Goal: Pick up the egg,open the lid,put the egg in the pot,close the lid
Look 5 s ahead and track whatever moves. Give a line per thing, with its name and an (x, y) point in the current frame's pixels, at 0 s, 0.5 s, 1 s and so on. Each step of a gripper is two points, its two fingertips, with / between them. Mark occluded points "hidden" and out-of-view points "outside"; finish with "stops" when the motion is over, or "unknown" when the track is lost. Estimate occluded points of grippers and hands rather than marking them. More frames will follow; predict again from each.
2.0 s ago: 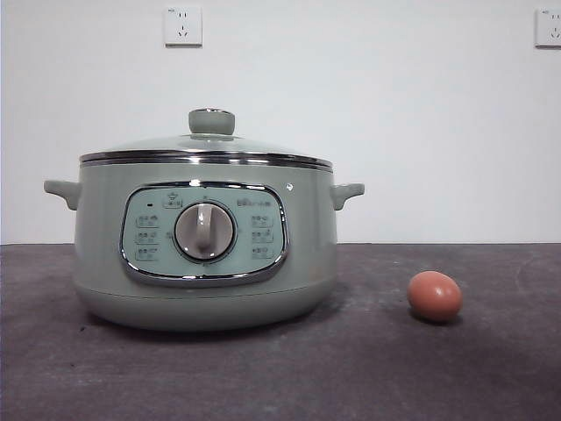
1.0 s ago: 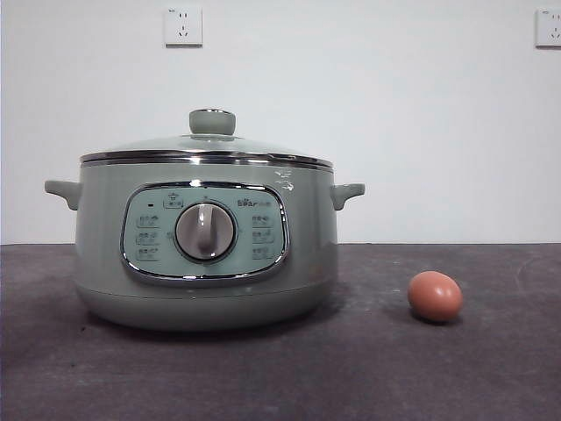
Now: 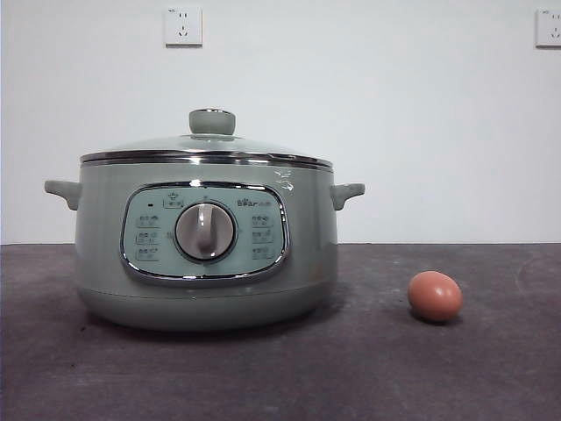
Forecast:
brown egg: (435, 296) (435, 296) (435, 296) (435, 296) (435, 297) (434, 297) (437, 258) (489, 86) (522, 24) (523, 24) (517, 23)
glass pot lid with knob: (207, 146) (207, 146) (207, 146) (207, 146) (207, 146) (207, 146) (207, 146) (207, 146) (207, 146) (207, 146) (208, 132)
left gripper: outside outside outside outside outside outside outside (80, 32)/(133, 0) (157, 91)/(220, 57) (187, 132)/(244, 122) (193, 113)/(239, 112)
right gripper: outside outside (467, 139)/(553, 181) (411, 240)/(499, 256) (401, 293)/(480, 299) (408, 296)/(462, 298) (413, 257)/(461, 257) (464, 79)/(520, 88) (496, 13)/(558, 27) (497, 12)/(558, 26) (492, 12)/(552, 27)

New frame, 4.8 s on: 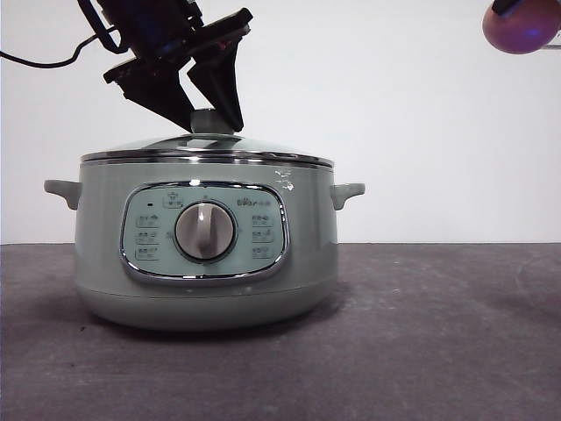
brown egg: (522, 23) (512, 24) (374, 61) (242, 152) hidden hidden hidden hidden hidden hidden hidden
glass pot lid with knob: (207, 146) (209, 115) hidden hidden hidden hidden (124, 18) (187, 101) (202, 135) (207, 135) (209, 145)
left gripper: (194, 131)/(239, 130) (193, 92)/(239, 90) outside outside outside outside outside (178, 67)/(225, 77) (192, 113)/(238, 119) (195, 111)/(241, 118) (196, 130)/(240, 132)
right gripper: (496, 11)/(558, 25) (487, 13)/(546, 29) (353, 50)/(399, 69) (223, 147)/(260, 156) (191, 207)/(237, 217) (185, 234)/(237, 247) outside outside outside outside outside

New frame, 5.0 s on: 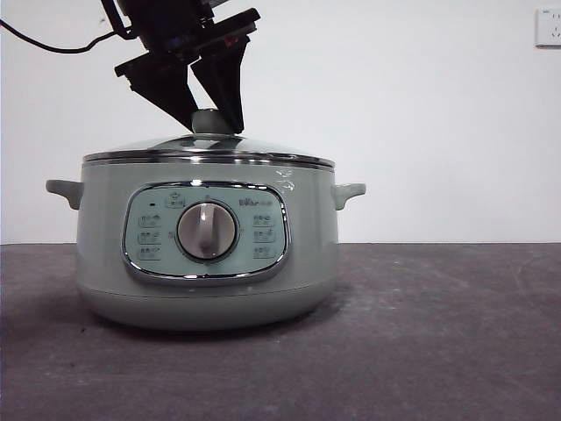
left gripper: (196, 131)/(240, 132) (144, 79)/(204, 59) (111, 46)/(181, 12) outside outside outside outside outside outside outside outside

